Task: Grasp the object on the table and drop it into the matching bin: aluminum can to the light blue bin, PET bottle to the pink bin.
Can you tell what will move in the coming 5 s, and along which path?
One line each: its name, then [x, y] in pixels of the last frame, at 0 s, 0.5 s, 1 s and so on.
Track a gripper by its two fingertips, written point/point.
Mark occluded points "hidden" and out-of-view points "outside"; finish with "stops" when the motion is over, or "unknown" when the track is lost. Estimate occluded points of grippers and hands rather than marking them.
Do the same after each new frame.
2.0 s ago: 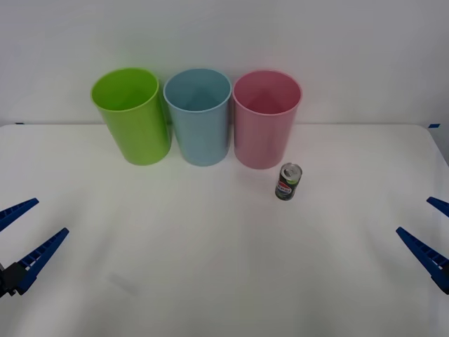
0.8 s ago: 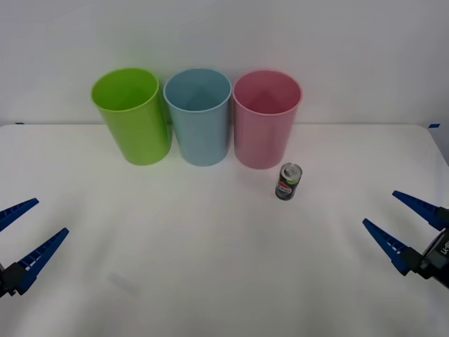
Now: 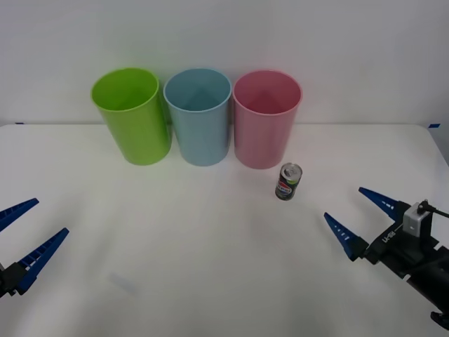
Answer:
black Pepsi can: [288, 181] [288, 181] [288, 181] [288, 181] [288, 181] [288, 181] [286, 182] [286, 184] [299, 180] [311, 178] [312, 160]
right gripper: [326, 214]/[360, 189] [306, 212]/[338, 188] [288, 205]/[319, 183] [278, 197]/[309, 176] [269, 192]/[300, 171] [264, 189]/[295, 168] [270, 184]/[287, 172] [273, 184]/[286, 174] [286, 180]/[299, 170] [295, 178]/[311, 167] [294, 160]/[311, 149]

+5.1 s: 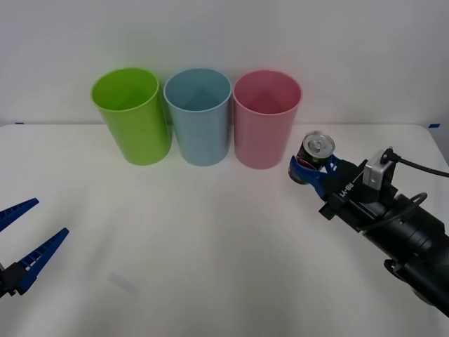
black Pepsi can: [311, 157] [290, 114] [263, 80] [229, 60] [202, 51] [195, 47] [200, 96] hidden hidden hidden hidden
right gripper: [293, 157]/[311, 147] [271, 115]/[289, 105] [245, 82]/[263, 73] [213, 61]/[230, 53] [187, 51]/[203, 44] [179, 48]/[196, 40] [172, 51]/[198, 34] [170, 58]/[208, 32] [191, 73]/[227, 45] [227, 95]/[262, 64] [271, 123]/[305, 93]

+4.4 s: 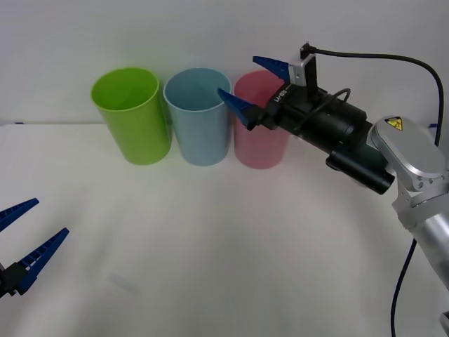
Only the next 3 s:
right gripper: [218, 90]/[253, 58] [262, 118]/[296, 87] [306, 146]/[340, 116] [336, 184]/[371, 152] [355, 221]/[390, 186] [364, 253]/[399, 214] [369, 273]/[404, 233]

